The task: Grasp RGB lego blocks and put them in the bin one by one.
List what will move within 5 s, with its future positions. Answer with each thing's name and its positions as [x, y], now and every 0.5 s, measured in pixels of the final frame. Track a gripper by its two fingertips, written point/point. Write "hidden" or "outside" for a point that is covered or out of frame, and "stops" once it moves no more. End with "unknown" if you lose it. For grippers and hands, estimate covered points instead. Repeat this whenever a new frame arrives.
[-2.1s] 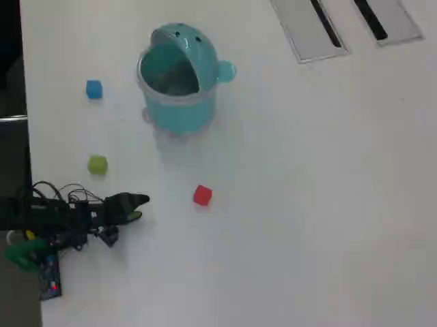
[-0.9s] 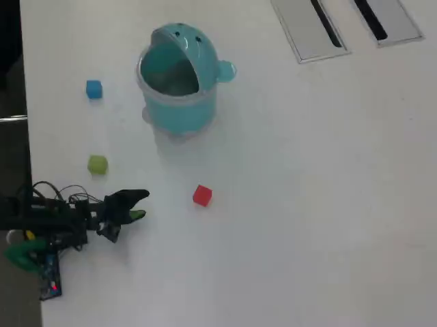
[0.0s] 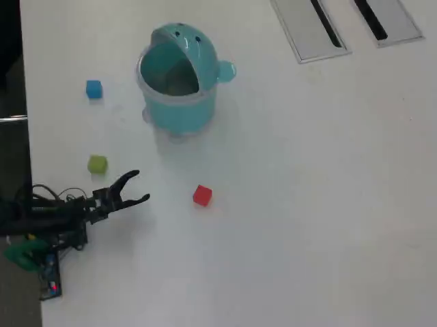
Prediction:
red block: [203, 196] [203, 196] [203, 196] [204, 195] [208, 194] [212, 197] [193, 164] [162, 136] [121, 89] hidden hidden
gripper: [142, 176]/[147, 189] [150, 172]/[155, 184] [178, 181]/[182, 192] [191, 187]/[195, 198] [205, 186]/[209, 198] [212, 192]/[214, 199] [192, 160]/[196, 166] [161, 131]/[166, 137] [123, 87]/[130, 91] [145, 70]/[152, 74] [162, 60]/[171, 64]

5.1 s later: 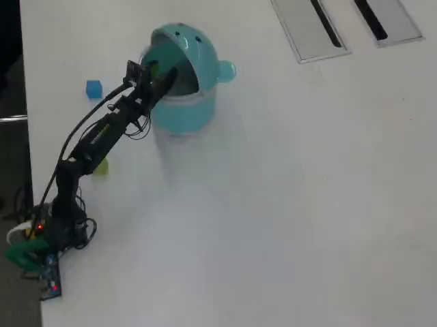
green block: [98, 165] [98, 165] [98, 165] [98, 165] [98, 165] [98, 165] [98, 165] [98, 165] [98, 164] [98, 159] [98, 152]
gripper: [162, 60]/[171, 64] [148, 76]/[158, 80] [124, 107]/[135, 112] [107, 135]/[119, 139] [100, 148]/[113, 151] [87, 159]/[100, 160] [89, 165]/[102, 166] [88, 168]/[101, 169] [91, 167]/[103, 167] [96, 166]/[104, 166] [94, 157]/[102, 157]

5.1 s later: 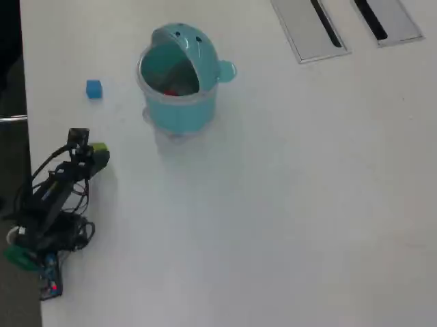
green block: [98, 151] [106, 130] [117, 97] [141, 68] hidden hidden hidden hidden hidden hidden hidden
gripper: [94, 152]/[102, 152] [102, 131]/[110, 133] [113, 91]/[120, 94] [138, 62]/[146, 65] [163, 56]/[171, 60] [153, 63]/[165, 67] [121, 71]/[133, 74] [84, 95]/[98, 97] [74, 103]/[88, 104] [73, 114]/[86, 114] [76, 122]/[89, 121]

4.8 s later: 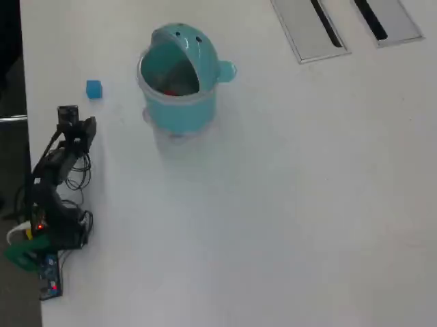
blue block: [94, 89] [94, 89] [94, 89] [93, 89] [93, 88] [96, 88] [98, 89] [108, 74] [125, 52] [146, 50] hidden
gripper: [74, 120]/[87, 119] [80, 113]/[92, 112] [84, 99]/[96, 98] [84, 87]/[95, 87] [89, 89]/[96, 89] [91, 97]/[98, 97] [94, 88]/[101, 89] [105, 71]/[113, 73] [123, 49]/[131, 53] [153, 53]/[161, 57] [159, 45]/[172, 53]

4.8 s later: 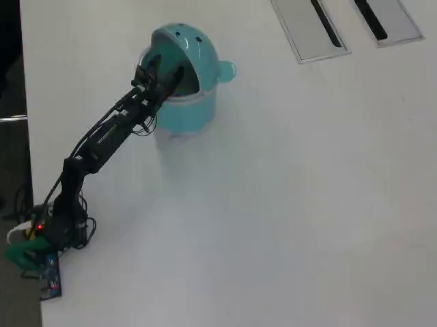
gripper: [166, 55]/[178, 62] [147, 42]/[160, 49] [134, 57]/[148, 66] [121, 70]/[135, 81] [120, 93]/[133, 106] [146, 132]/[154, 145] [150, 156]/[155, 168] [143, 173]/[148, 184] [144, 180]/[149, 191] [151, 194]/[150, 206] [150, 200]/[145, 211]

